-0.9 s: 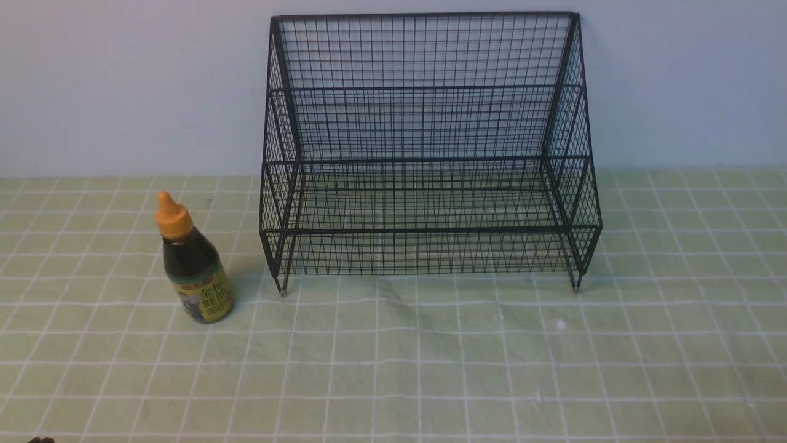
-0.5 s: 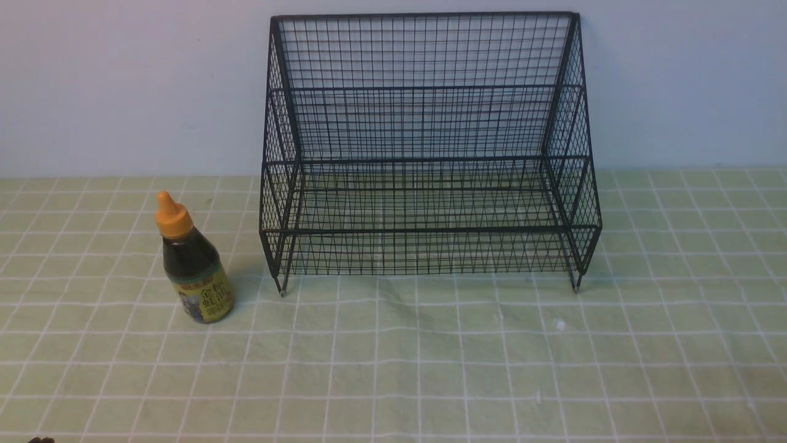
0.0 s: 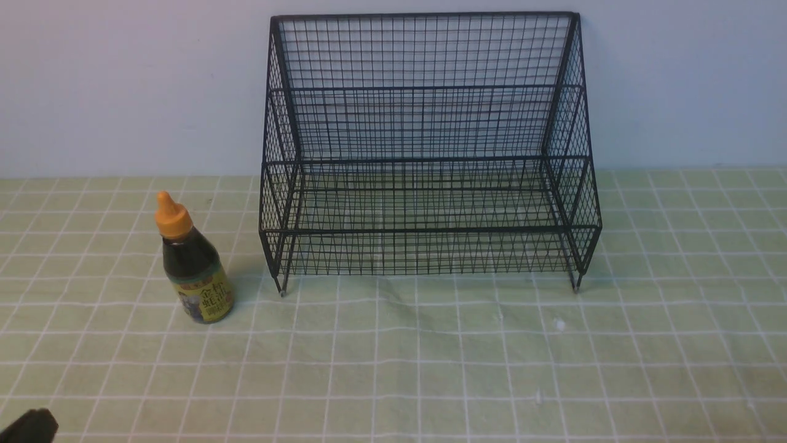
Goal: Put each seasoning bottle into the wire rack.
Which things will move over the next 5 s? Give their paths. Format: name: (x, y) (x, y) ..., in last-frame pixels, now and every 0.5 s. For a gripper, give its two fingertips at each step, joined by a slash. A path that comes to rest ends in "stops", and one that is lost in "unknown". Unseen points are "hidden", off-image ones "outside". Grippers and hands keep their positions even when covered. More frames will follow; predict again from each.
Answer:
dark sauce bottle with orange cap: (194, 266) (194, 266) (194, 266) (194, 266) (194, 266) (192, 268) (203, 204) (279, 134) (311, 188) (315, 204) (315, 204)
robot's left gripper: (38, 437)/(38, 437) outside (107, 213)/(107, 213) (151, 184)/(156, 184) (147, 209)/(201, 211) (166, 238)/(195, 239) (152, 167)/(185, 171) (270, 68)/(302, 74) (301, 143)/(328, 149) (297, 164)/(333, 173) (175, 30)/(184, 32)

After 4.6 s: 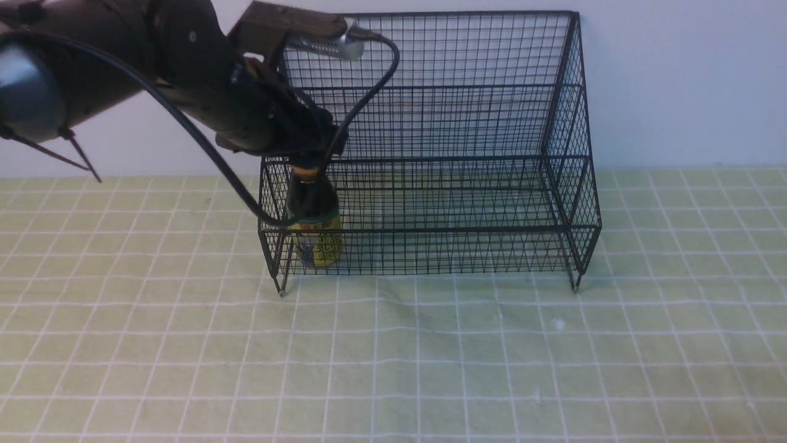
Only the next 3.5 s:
robot's left gripper: (288, 150)/(329, 160) (106, 11)/(107, 11) outside outside outside outside stops

